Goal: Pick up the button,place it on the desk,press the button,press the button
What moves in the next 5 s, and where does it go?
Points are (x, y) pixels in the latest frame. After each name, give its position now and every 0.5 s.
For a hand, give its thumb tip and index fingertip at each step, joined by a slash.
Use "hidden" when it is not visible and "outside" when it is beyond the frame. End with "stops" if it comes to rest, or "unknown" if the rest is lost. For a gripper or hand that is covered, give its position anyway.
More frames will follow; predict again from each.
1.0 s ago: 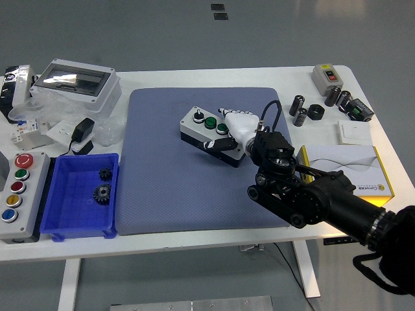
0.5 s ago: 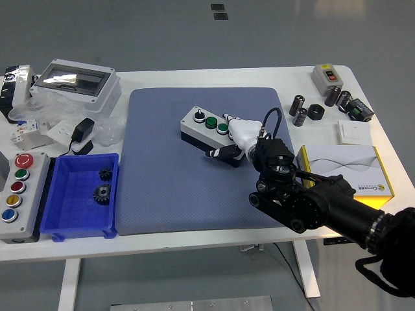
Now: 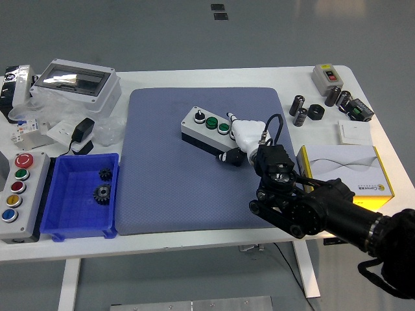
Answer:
grey four-button control box: (215, 137) (213, 137) (205, 147) (206, 176) (216, 183) (222, 183) (224, 184) (225, 182) (228, 180) stops
white five-fingered robot hand: (218, 157)/(228, 114) (217, 158)/(225, 119) (214, 168)/(211, 125) (220, 193)/(207, 152) (228, 200)/(218, 161) (234, 200)/(224, 160) (239, 201)/(225, 158) (244, 199)/(226, 156) (250, 190)/(231, 153) (270, 156)/(250, 119) (261, 166)/(236, 135)

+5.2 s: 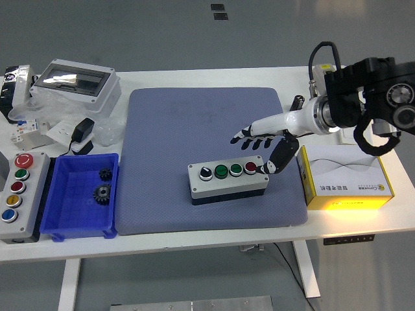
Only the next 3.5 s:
white five-fingered robot hand: (257, 170)/(231, 142) (245, 170)/(226, 155) (250, 178)/(235, 164) (255, 165)/(239, 153) (265, 109)/(252, 90) (269, 70)/(273, 39) (275, 95)/(285, 55) (290, 110)/(285, 67)

